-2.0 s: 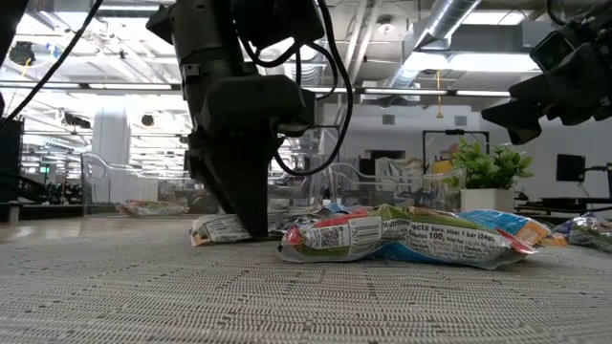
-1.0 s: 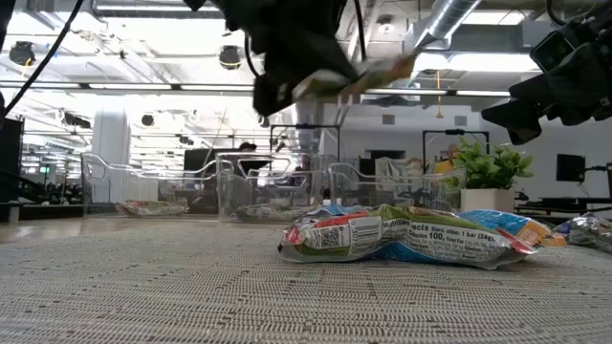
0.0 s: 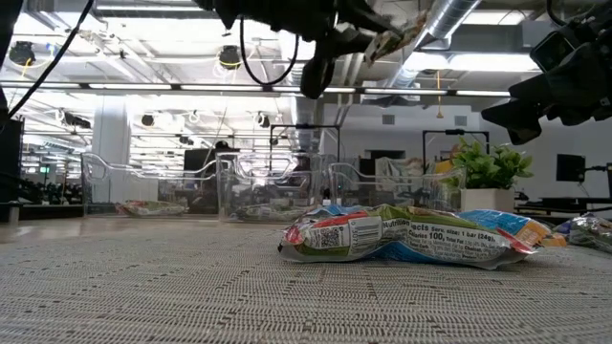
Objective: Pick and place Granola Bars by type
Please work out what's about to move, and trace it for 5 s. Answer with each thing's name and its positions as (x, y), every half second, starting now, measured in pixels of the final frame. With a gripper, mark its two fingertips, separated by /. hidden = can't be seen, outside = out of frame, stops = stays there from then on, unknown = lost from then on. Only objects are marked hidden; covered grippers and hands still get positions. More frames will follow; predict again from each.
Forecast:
white and orange granola bar: (396, 38) (365, 76) (348, 96) (353, 107) (359, 149) (366, 191) (368, 208) stops
robot's left gripper: (398, 44)/(400, 38) (357, 98)/(359, 94) (342, 99)/(343, 97) (357, 106)/(358, 105) (372, 137)/(373, 136) (365, 141)/(370, 140) (371, 131)/(379, 126) (386, 90)/(387, 85) (344, 64)/(333, 61) (324, 82)/(310, 79) (337, 160)/(320, 163)

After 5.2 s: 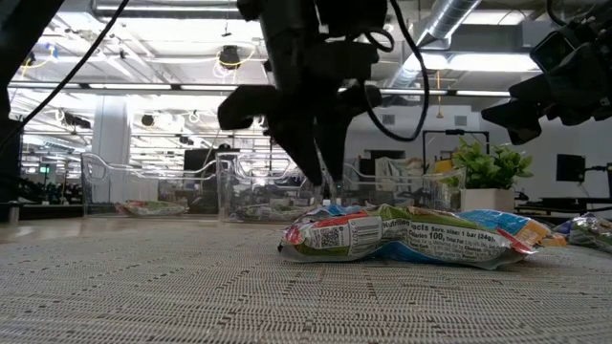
blue granola bar: (335, 214) (335, 214) (335, 214) (338, 213) (369, 128) (386, 48) (317, 70) (248, 93) (197, 108) (185, 149) (187, 207)
robot's left gripper: (335, 178)/(317, 182) (337, 183)/(317, 187) (343, 212)/(313, 223) (331, 218)/(321, 222) (347, 175)/(346, 175) (408, 16)/(408, 16) (377, 63)/(377, 63) (272, 100)/(272, 100) (191, 110)/(191, 110) (181, 121)/(183, 121) (179, 134)/(184, 137)

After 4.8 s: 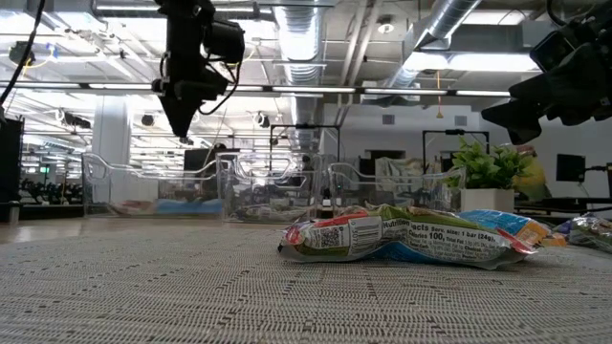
green and purple granola bar: (342, 223) (342, 223) (342, 223) (342, 223) (342, 223) (342, 223) (342, 223) (342, 221) (339, 216) (342, 192) (354, 150)
robot's left gripper: (176, 134)/(181, 136) (200, 123)/(205, 124) (296, 41)/(300, 30) outside (363, 15)/outside (339, 147)/(353, 129) (341, 192)/(355, 183) (339, 237)/(350, 234) (338, 241)/(340, 241) (372, 197)/(373, 196) (434, 116)/(435, 114)

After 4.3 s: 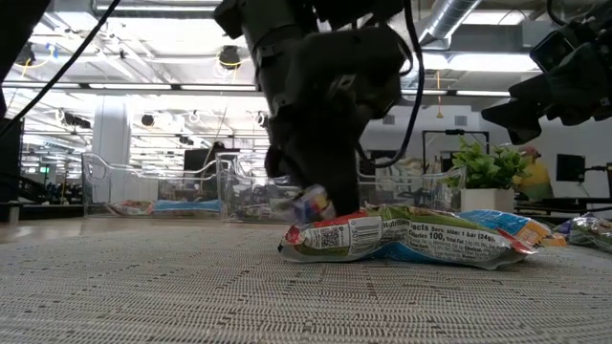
green and purple granola bar: (337, 209) (349, 167) (361, 125) (352, 98) (287, 121) (274, 147) (269, 192) (266, 203) stops
robot's left gripper: (347, 226)/(349, 225) (409, 153)/(411, 151) (429, 81)/(431, 80) (349, 97)/(350, 97) (280, 120)/(281, 120) (272, 146)/(272, 146) (270, 170)/(272, 170) (277, 158)/(282, 157) (273, 119)/(278, 115) (180, 154)/(181, 140) (132, 153)/(121, 136)

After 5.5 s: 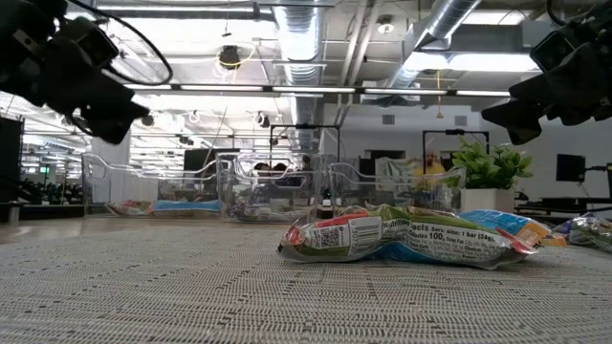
blue and red granola bar: hidden hidden hidden hidden hidden hidden hidden hidden (484, 226) (484, 224) (436, 160)
robot's left gripper: (146, 111)/(132, 96) (155, 76)/(143, 63) (151, 87)/(136, 74) (151, 91)/(137, 79) stops
robot's right gripper: (507, 96)/(482, 116) (508, 96)/(482, 116) (507, 97)/(482, 116) (508, 97)/(482, 116) (507, 93)/(482, 115) (496, 53)/(491, 97) (497, 107)/(482, 128) (508, 197)/(482, 198) (495, 230)/(474, 220) (486, 224)/(478, 221) (426, 151)/(425, 152)

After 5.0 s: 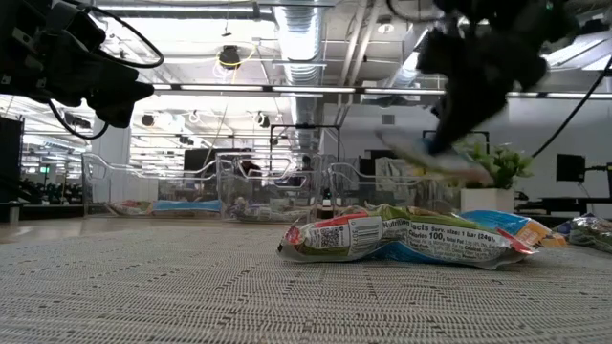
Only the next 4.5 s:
blue and red granola bar: (436, 160) (414, 106) (391, 52) (371, 9) (362, 4) (284, 5) (260, 3) (259, 3) (256, 4) (244, 18)
robot's left gripper: (151, 92)/(137, 79) (151, 92)/(137, 79) (151, 92)/(137, 79) (158, 93)/(147, 82) (169, 76)/(168, 55) (189, 7)/outside outside outside outside (249, 6)/(249, 5)
robot's right gripper: (426, 151)/(425, 152) (381, 49)/(381, 52) (366, 7)/(365, 11) outside outside outside outside outside outside (256, 1)/(263, 23)

